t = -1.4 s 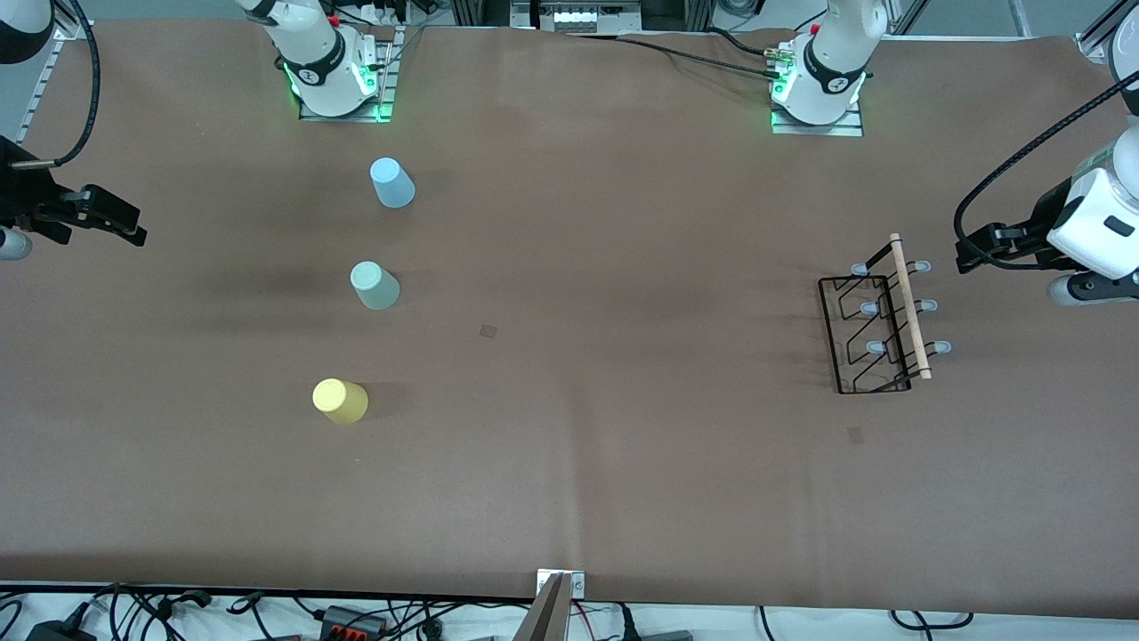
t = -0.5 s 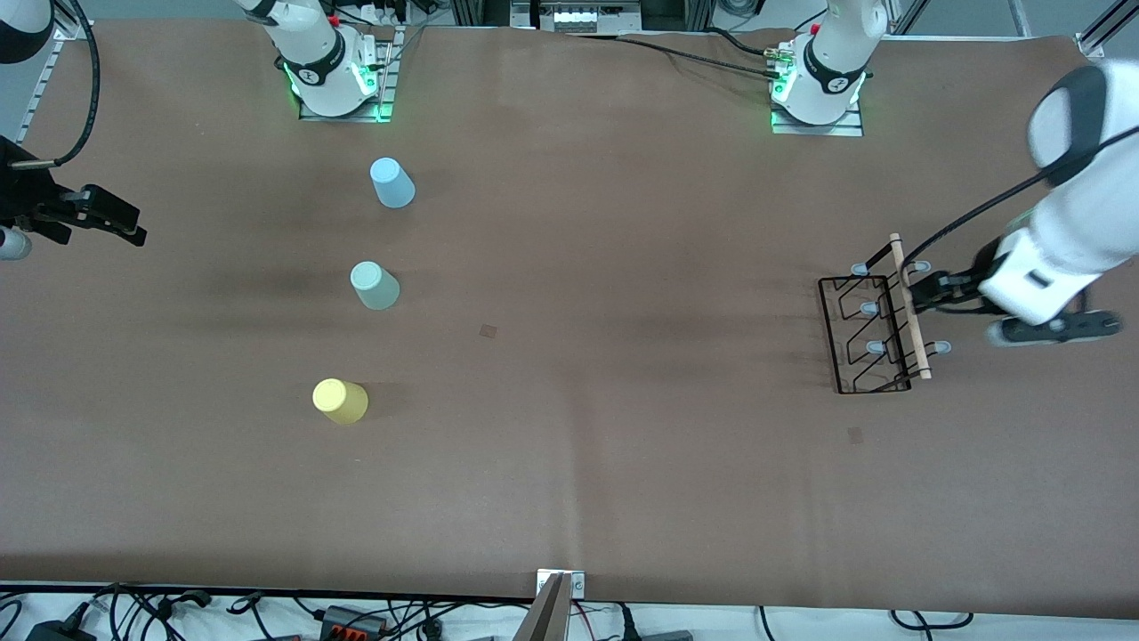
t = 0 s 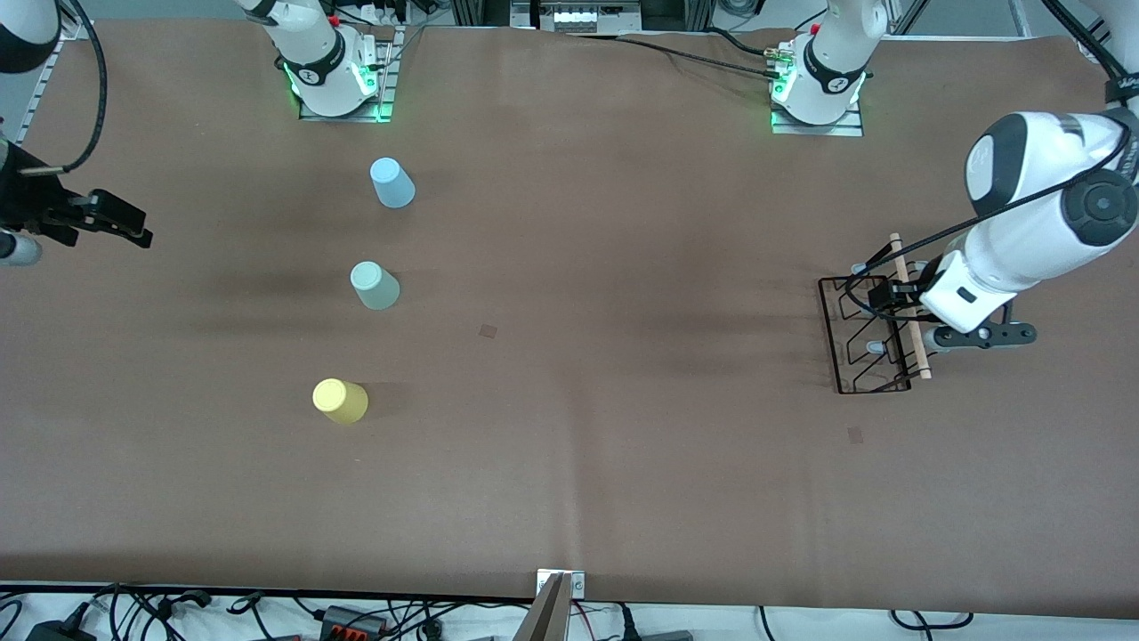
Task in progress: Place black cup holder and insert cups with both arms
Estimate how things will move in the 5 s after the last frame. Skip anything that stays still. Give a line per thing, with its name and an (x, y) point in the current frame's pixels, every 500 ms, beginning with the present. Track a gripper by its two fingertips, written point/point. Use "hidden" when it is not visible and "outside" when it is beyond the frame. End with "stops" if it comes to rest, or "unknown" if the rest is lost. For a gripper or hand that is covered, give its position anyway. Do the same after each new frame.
black wire cup holder with wooden handle: (879, 320) (878, 320) (877, 320) (875, 320) (822, 313) (711, 299) (624, 287) (597, 285) (583, 285) stops
robot's left gripper: (876, 308)/(931, 305) (890, 302)/(933, 301) (885, 298)/(913, 297) (896, 299)/(905, 299) (835, 289)/(845, 290) (731, 276)/(741, 277) (628, 259)/(637, 259) (589, 262)/(598, 262) (569, 261)/(577, 261) (567, 261)/(576, 261) (585, 267)/(617, 263)
robot's right gripper: (80, 241)/(148, 243) (145, 267)/(208, 265) (217, 286)/(275, 280) (281, 292)/(334, 290) (324, 288)/(373, 289) (332, 281)/(380, 282) (337, 274)/(384, 275) (349, 276)/(395, 278) (348, 277)/(393, 280) (355, 279)/(387, 281) (342, 286)/(378, 287)

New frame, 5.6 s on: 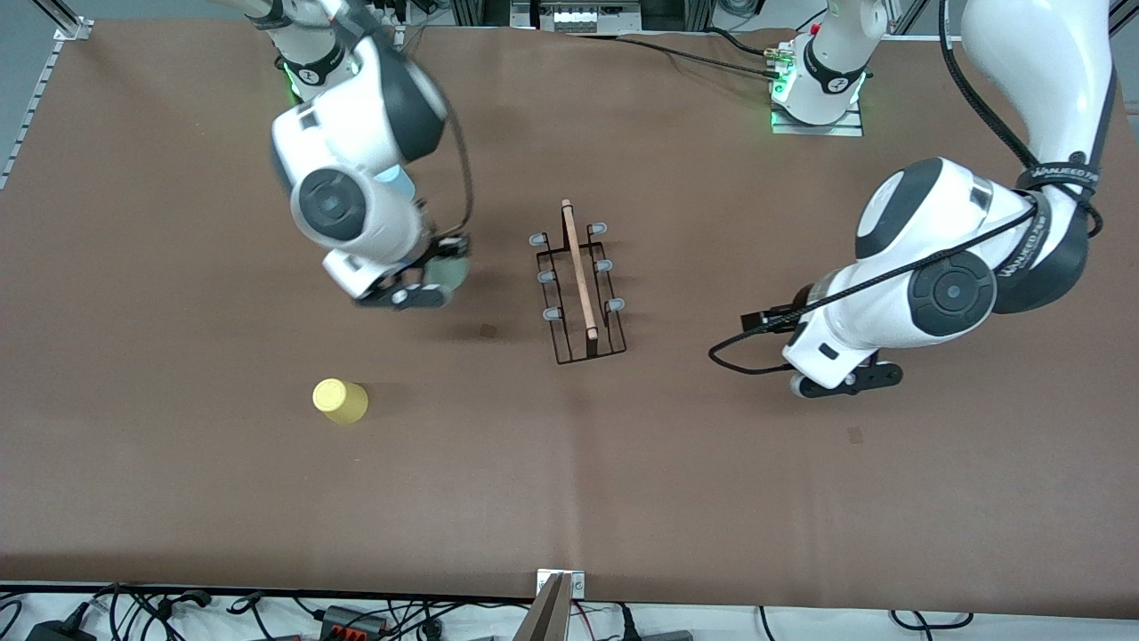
pale green cup: (443, 265) (487, 248) (531, 232) (540, 239) (544, 247) stops
robot's left gripper: (750, 322)/(809, 313) (790, 322)/(852, 311) (949, 301)/(1024, 295) (942, 262)/(1015, 254) (942, 262)/(1014, 253) (947, 266)/(1019, 256) (936, 266)/(1005, 257) stops
robot's right gripper: (417, 253)/(454, 253) (486, 214)/(524, 215) (502, 215)/(539, 216) (511, 221)/(547, 221) (516, 231)/(552, 232) (513, 241)/(563, 243) (343, 318)/(396, 337) (259, 372)/(309, 387) (286, 390)/(334, 403) (298, 392)/(347, 400) (305, 391)/(354, 398)

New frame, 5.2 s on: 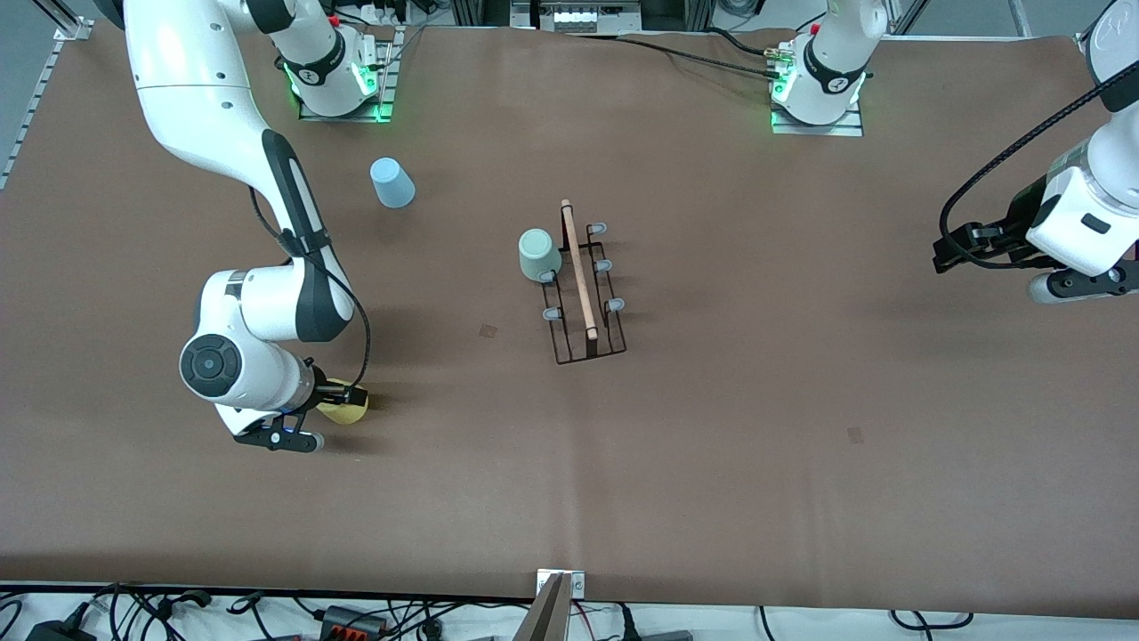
yellow cup: (340, 401) (340, 402) (380, 388) (449, 357) (517, 327) (547, 315) (554, 315) stops
robot's right gripper: (307, 391)/(355, 399) (317, 396)/(350, 401) (353, 381)/(390, 381) (453, 305)/(493, 301) (498, 303)/(537, 300) (525, 302)/(563, 300) (531, 304)/(568, 302) (529, 305)/(576, 303) (479, 316)/(536, 316) (351, 343)/(412, 349) (276, 355)/(338, 362)

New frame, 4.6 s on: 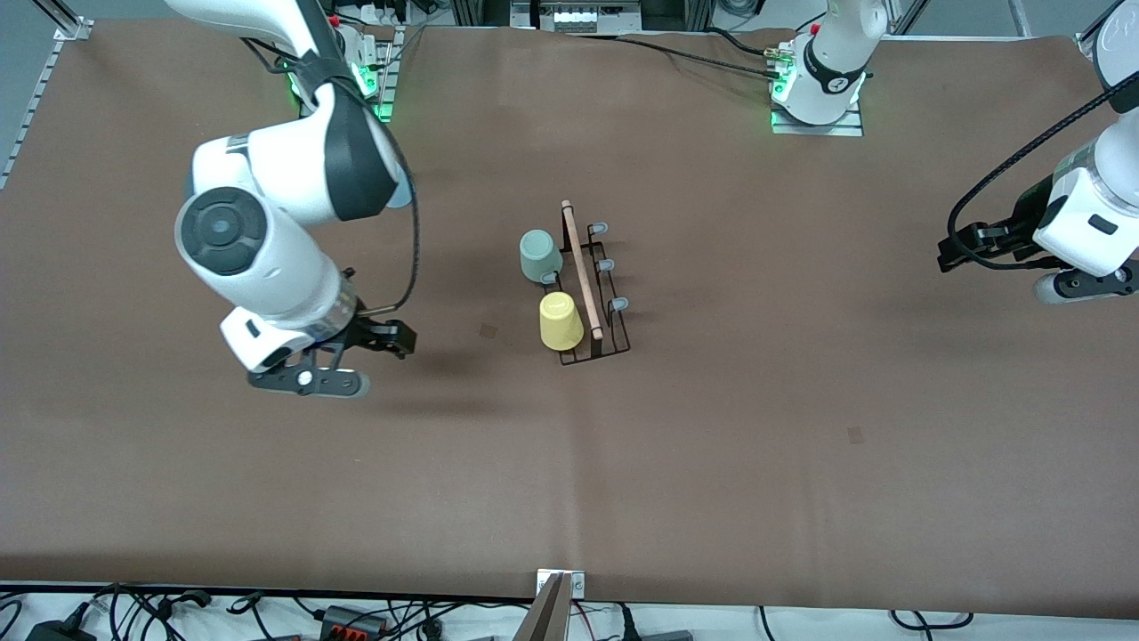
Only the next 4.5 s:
robot's right gripper: (339, 347)/(400, 352) (251, 353)/(313, 363) (121, 324)/(180, 335) (62, 296)/(129, 302) (82, 289)/(147, 293) (71, 255)/(139, 258) (70, 240)/(138, 244) (64, 240)/(133, 244) (76, 238)/(144, 241) unknown

